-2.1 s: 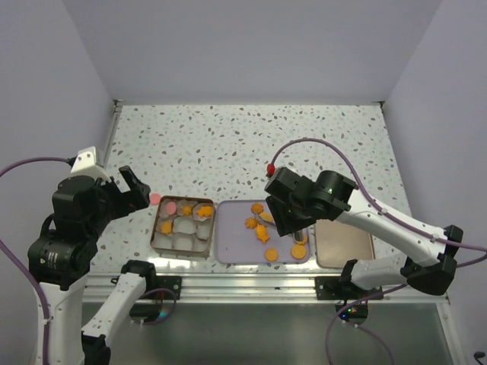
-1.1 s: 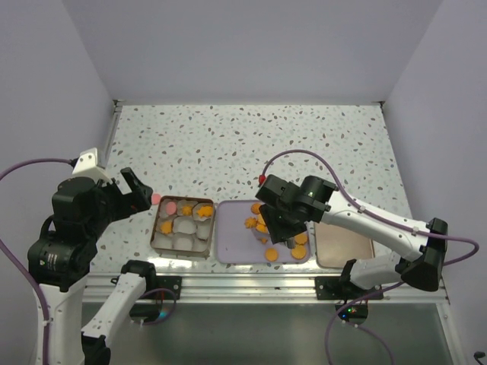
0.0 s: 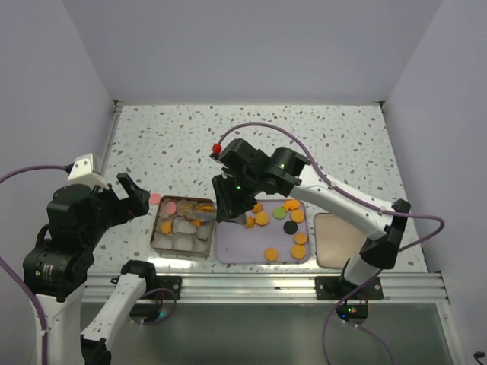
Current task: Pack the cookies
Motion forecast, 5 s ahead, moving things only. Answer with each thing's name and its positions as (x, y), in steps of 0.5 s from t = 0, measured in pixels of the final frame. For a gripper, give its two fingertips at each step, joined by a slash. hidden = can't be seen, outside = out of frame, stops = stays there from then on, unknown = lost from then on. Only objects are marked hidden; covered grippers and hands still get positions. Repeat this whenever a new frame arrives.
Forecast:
metal tongs: (215, 217) (200, 217) (198, 216) (198, 213) (215, 204) (261, 201) (283, 217) (281, 222) (276, 225) (271, 220) (252, 206)
orange fish-shaped cookie: (194, 219) (183, 224) (181, 223) stops
round orange cookie: (262, 218) (262, 218) (262, 218) (262, 218) (262, 218) (262, 218) (262, 218) (262, 218) (262, 218) (255, 212) (231, 197)
robot's left gripper: (116, 201)/(148, 192) (113, 202)/(145, 193) (113, 201)/(144, 191) (117, 191)/(149, 182) (119, 181)/(151, 172) (122, 176)/(154, 169) (123, 178)/(155, 171) (122, 179)/(154, 173) (121, 181)/(153, 175) stops
robot's right gripper: (220, 219)/(227, 216) (203, 221)/(211, 218) (202, 220)/(210, 216) (202, 219)/(212, 213) (213, 208)/(223, 203) (269, 208)/(281, 203) (283, 226)/(296, 220) (281, 236)/(294, 232) (276, 235)/(289, 230) (276, 232)/(285, 228) (254, 211)/(264, 207)

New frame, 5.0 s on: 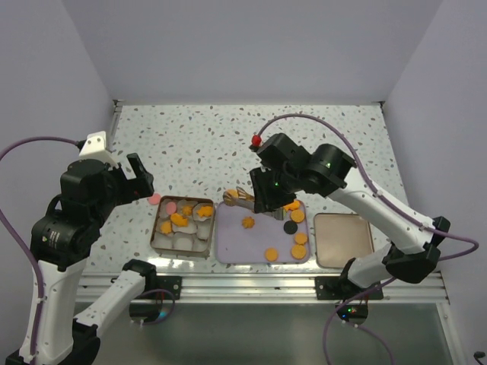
metal tongs: (253, 205) (224, 226) (218, 228) (219, 227) (231, 224) (258, 226) (261, 227) (260, 227) (260, 227) (237, 219) (201, 231)
round orange cookie: (232, 195) (203, 222) (201, 223) (203, 232) stops
orange flower-shaped cookie: (249, 222) (249, 222) (249, 222) (249, 222) (249, 222) (249, 222) (249, 222) (249, 221) (249, 220) (218, 209) (178, 224)
robot's right gripper: (257, 210)/(266, 206) (227, 230)/(235, 225) (222, 231)/(231, 225) (223, 230)/(235, 223) (244, 226)/(256, 219) (262, 235)/(275, 229) (261, 236)/(274, 230) (258, 235)/(269, 230) (260, 234)/(269, 230) (247, 218)/(256, 214) (202, 239)/(210, 234)

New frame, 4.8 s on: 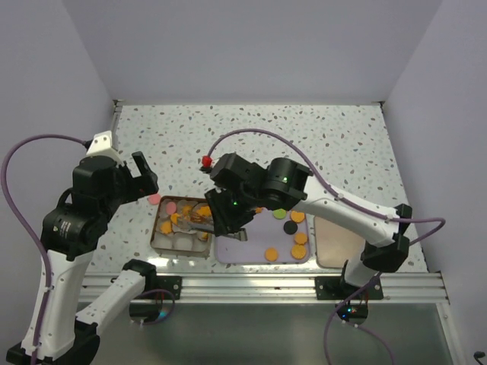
metal tongs: (212, 228) (179, 236) (179, 238) (180, 231) (226, 202) (264, 206) (267, 207) (267, 209) (264, 208) (248, 211) (213, 226)
orange flower-shaped cookie: (184, 221) (164, 231) (164, 236) stops
orange swirl cookie: (257, 208) (257, 208) (257, 208) (257, 208) (257, 208) (257, 208) (257, 208) (257, 206) (254, 204) (235, 206) (190, 221)
robot's left gripper: (124, 183)/(155, 175) (127, 179)/(158, 171) (127, 180)/(158, 172) (124, 179)/(155, 171) (123, 179)/(155, 171) (122, 180)/(154, 172) (120, 183)/(152, 175) (115, 185)/(148, 177) (116, 185)/(149, 177) (116, 185)/(149, 177) (113, 181)/(146, 173)
robot's right gripper: (218, 231)/(226, 226) (184, 240)/(192, 235) (180, 242)/(191, 236) (181, 241)/(193, 234) (226, 203)/(240, 198) (265, 212)/(278, 207) (266, 213)/(279, 209) (266, 216)/(277, 212) (267, 217)/(276, 213) (254, 208)/(264, 205) (214, 233)/(223, 229)

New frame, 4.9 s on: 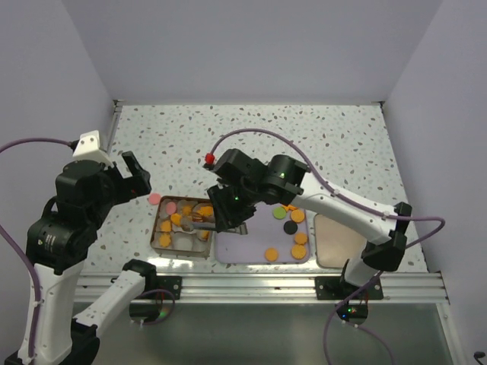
metal tongs: (214, 224) (208, 231) (204, 233) (208, 227) (242, 214) (284, 209) (290, 215) (289, 220) (289, 222) (288, 223) (284, 222)
orange swirl cookie: (191, 219) (186, 233) (183, 238) (183, 241) stops
robot's left gripper: (115, 181)/(148, 173) (111, 185)/(144, 176) (112, 185)/(145, 177) (113, 186)/(146, 177) (115, 188)/(148, 180) (119, 190)/(151, 182) (116, 194)/(148, 185) (115, 192)/(147, 184) (115, 191)/(147, 183) stops
robot's right gripper: (219, 227)/(228, 223) (212, 235)/(220, 231) (208, 237)/(217, 232) (204, 236)/(216, 230) (240, 218)/(252, 213) (285, 214)/(298, 212) (289, 221)/(301, 218) (287, 225)/(299, 223) (287, 228)/(299, 226) (286, 230)/(299, 228) (285, 229)/(295, 227)

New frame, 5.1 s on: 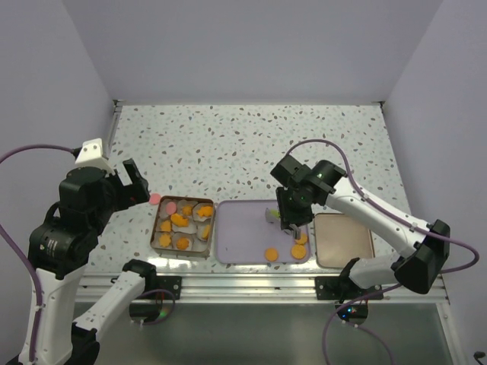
metal tongs: (284, 222) (244, 210) (230, 231) (219, 247) (222, 248) (233, 209) (244, 174) (253, 156) (258, 155) stops
round green cookie: (275, 213) (227, 198) (210, 222) (198, 240) (200, 243) stops
robot's left gripper: (112, 188)/(146, 181) (110, 188)/(144, 181) (109, 188)/(143, 181) (108, 192)/(141, 184) (107, 193)/(141, 185) (107, 193)/(141, 184) (112, 192)/(145, 184) (114, 192)/(147, 184) (121, 192)/(153, 186) (139, 197)/(168, 194) (139, 207)/(167, 206)
robot's right gripper: (284, 227)/(293, 226) (239, 220)/(248, 218) (219, 245)/(228, 241) (223, 253)/(232, 249) (222, 254)/(234, 249) (227, 229)/(239, 225) (242, 158)/(253, 158) (254, 159)/(263, 159) (252, 167)/(270, 167) (297, 166)/(318, 171) (320, 231)/(332, 235)

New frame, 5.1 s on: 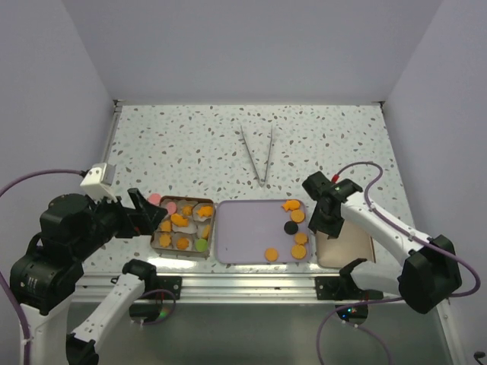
square gold tin lid: (344, 240) (344, 240) (324, 217) (290, 177) (256, 138) (223, 104) (213, 85) (212, 72) (215, 85) (218, 94) (209, 98)
robot's left gripper: (138, 210)/(166, 209) (138, 218)/(165, 213) (141, 219)/(167, 211) (148, 209)/(174, 202) (171, 167)/(191, 160) (191, 161)/(198, 153) (190, 147)/(189, 147) (185, 151)/(184, 155) (194, 134)/(193, 135) (192, 120)/(189, 121) (190, 114)/(185, 115)
robot's right gripper: (317, 232)/(328, 237) (312, 235)/(323, 238) (314, 238)/(315, 238) (316, 201)/(316, 201) (258, 134)/(258, 134) (232, 78)/(232, 78) (242, 73)/(242, 73) (237, 51)/(237, 51) (243, 75)/(243, 75) (249, 88)/(249, 88) (245, 90)/(245, 90)

